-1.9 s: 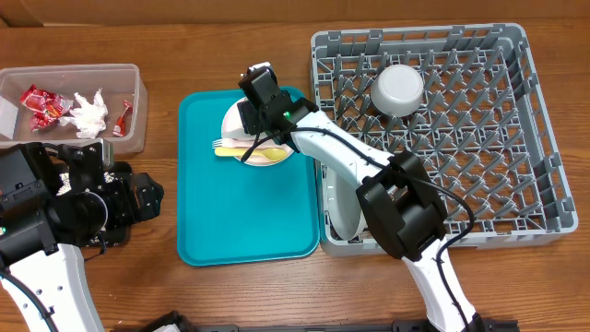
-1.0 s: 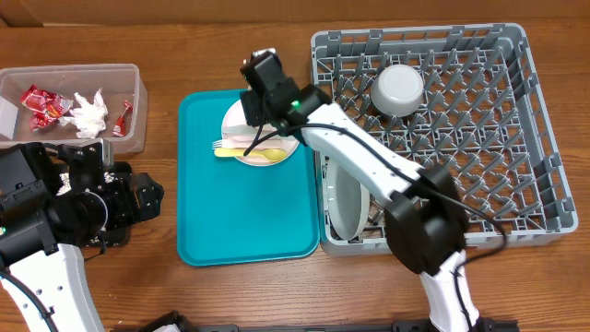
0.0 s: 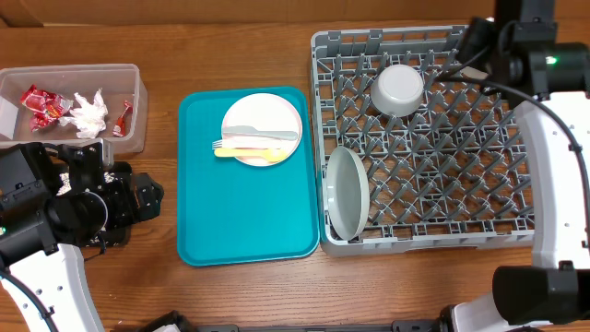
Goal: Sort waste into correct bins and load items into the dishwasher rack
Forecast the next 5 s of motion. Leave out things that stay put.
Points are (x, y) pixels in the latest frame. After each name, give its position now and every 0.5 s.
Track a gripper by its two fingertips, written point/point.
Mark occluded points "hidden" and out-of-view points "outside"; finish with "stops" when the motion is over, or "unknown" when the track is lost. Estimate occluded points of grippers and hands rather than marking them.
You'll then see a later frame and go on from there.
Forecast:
white cup: (479, 58) (474, 75) (468, 91) (462, 108) stops
robot's right gripper: (473, 41)/(506, 54) (464, 74)/(492, 86) (459, 87)/(485, 97) (452, 92)/(490, 107) (475, 63)/(492, 70) (471, 86)/(475, 88) (477, 94)/(480, 95) (448, 38)/(483, 56) (311, 74)/(349, 65) (242, 115)/(281, 99) (243, 133)/(277, 116)

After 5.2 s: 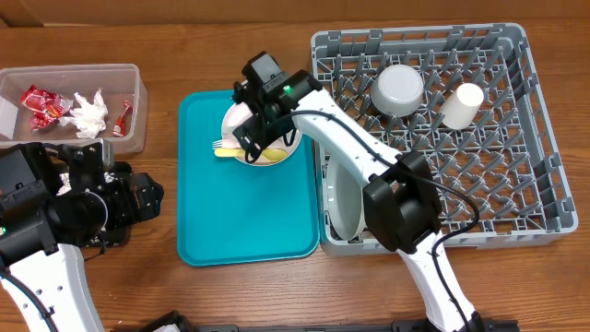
grey plastic knife: (260, 133) (260, 133) (260, 133) (260, 131) (261, 129) (262, 126) (263, 124) stops
pink plastic fork: (247, 143) (247, 143) (247, 144) (247, 142) (249, 138) (250, 135) (254, 133) (258, 131) stops
robot's right gripper: (245, 148)/(276, 124) (243, 148)/(268, 123) (243, 147)/(267, 124) (248, 145)/(267, 128) (250, 144)/(265, 131) (252, 142)/(264, 131) (257, 140)/(270, 131) (265, 137)/(277, 130) (265, 133)/(278, 126) (274, 126)/(285, 121) (268, 126)/(279, 120)

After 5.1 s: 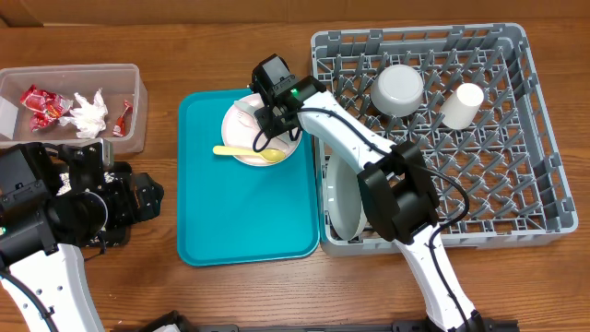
grey plastic knife: (265, 122) (265, 121) (268, 120) (271, 120) (290, 86) (322, 58) (330, 73) (328, 90) stops
robot's right gripper: (267, 126)/(278, 121) (265, 128)/(278, 121) (270, 125)/(274, 123) (273, 127)/(275, 126) (283, 100)/(285, 99) (327, 64)/(330, 63) (332, 69)/(335, 68) (326, 72)/(346, 69) (303, 77)/(330, 71) (261, 112)/(282, 104) (257, 140)/(276, 130)

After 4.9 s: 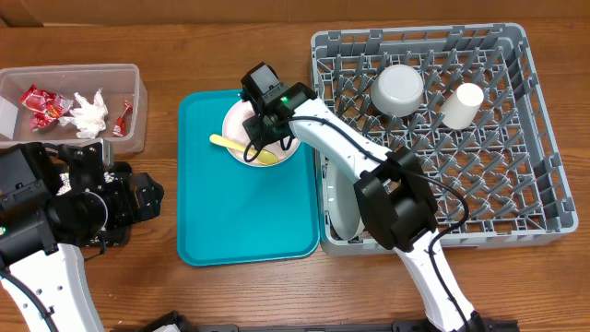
robot's right gripper: (255, 138)/(275, 129) (265, 136)/(273, 132) (269, 133)/(270, 133) (268, 138)/(277, 134) (272, 143)/(282, 138) (255, 143)/(274, 134) (235, 153)/(252, 142) (235, 154)/(252, 142) (238, 158)/(254, 147) (241, 155)/(251, 148) (243, 154)/(250, 149)

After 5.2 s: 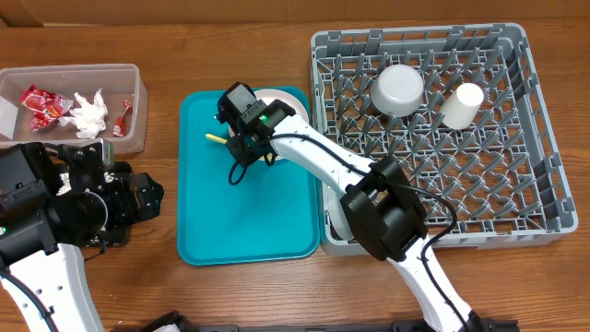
yellow plastic spoon: (240, 148) (240, 147) (240, 147) (241, 145) (242, 142) (257, 128) (290, 95) (323, 61) hidden hidden hidden
robot's right gripper: (244, 153)/(250, 148) (243, 153)/(252, 147) (245, 152)/(251, 148) (245, 152)/(252, 148) (247, 151)/(253, 147) (248, 146)/(251, 144) (252, 141)/(254, 140) (321, 69)/(323, 69) (333, 71)/(335, 71) (335, 78)/(336, 78) (325, 80)/(349, 85)

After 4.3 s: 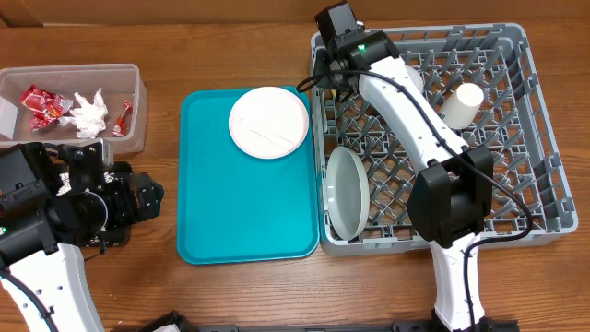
pink plastic fork: (265, 135) (265, 135) (265, 135) (265, 135) (265, 135) (265, 133) (266, 132) (267, 130) (269, 127) (272, 124) (284, 93)
robot's right gripper: (334, 77)/(336, 77) (328, 80)/(345, 83) (320, 88)/(343, 91) (249, 109)/(281, 90) (253, 134)/(282, 111) (257, 143)/(281, 123) (261, 142)/(278, 127) (266, 137)/(273, 132) (268, 136)/(272, 133) (269, 134)/(272, 132) (285, 98)/(289, 97)

